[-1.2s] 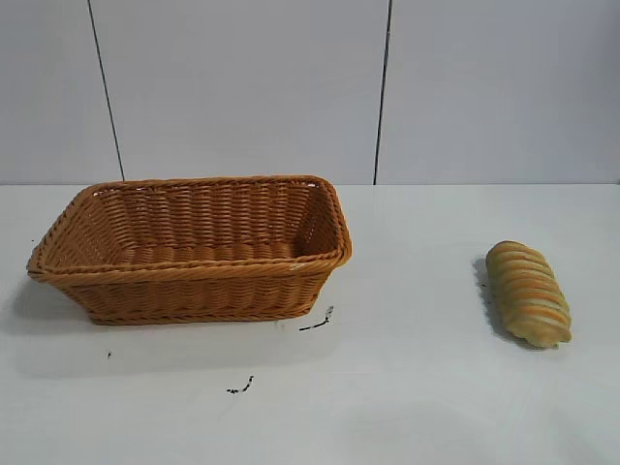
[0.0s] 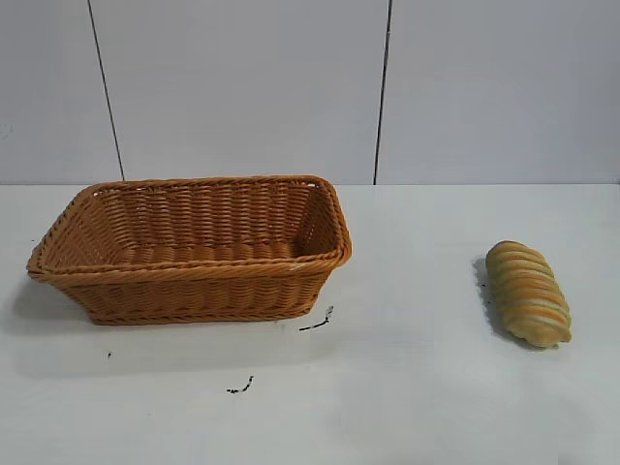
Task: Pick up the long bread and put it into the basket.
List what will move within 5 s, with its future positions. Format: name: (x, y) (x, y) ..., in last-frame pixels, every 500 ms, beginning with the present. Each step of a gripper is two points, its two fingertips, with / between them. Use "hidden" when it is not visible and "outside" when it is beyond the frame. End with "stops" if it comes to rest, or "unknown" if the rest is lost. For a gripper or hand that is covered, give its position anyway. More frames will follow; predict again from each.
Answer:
long ridged bread loaf: (528, 294) (528, 294) (528, 294) (528, 294) (528, 294) (528, 294) (532, 295) (542, 205) (473, 103) (324, 85) (244, 139)
black robot gripper: outside outside (537, 222)/(618, 224) (495, 283)/(588, 285) (484, 288)/(575, 289) (482, 291)/(572, 292) (506, 297)/(556, 290) (520, 207)/(560, 199) (453, 107)/(489, 99) (311, 96)/(334, 83) (238, 154)/(256, 139)

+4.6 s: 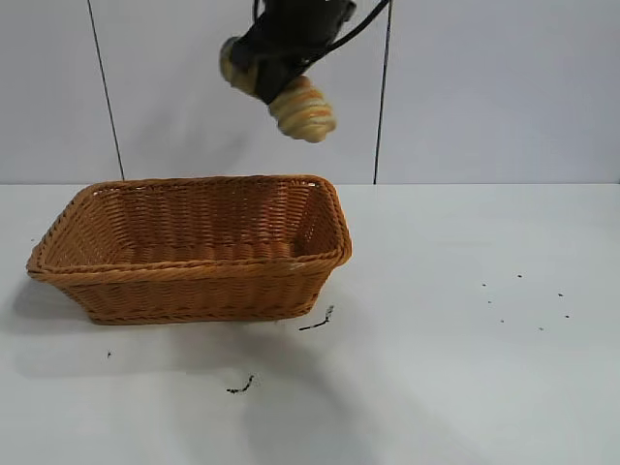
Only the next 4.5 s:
long ridged bread loaf: (277, 89) (231, 158) (191, 216) (172, 238) (169, 244) stops
black robot gripper: (265, 103)/(285, 87) (227, 174)/(245, 160) (191, 222)/(207, 209) (159, 196)/(177, 182) (168, 156)/(237, 147) (329, 131)/(403, 130) (416, 106)/(493, 111) (481, 79)/(560, 90) (612, 79)/(618, 95) outside

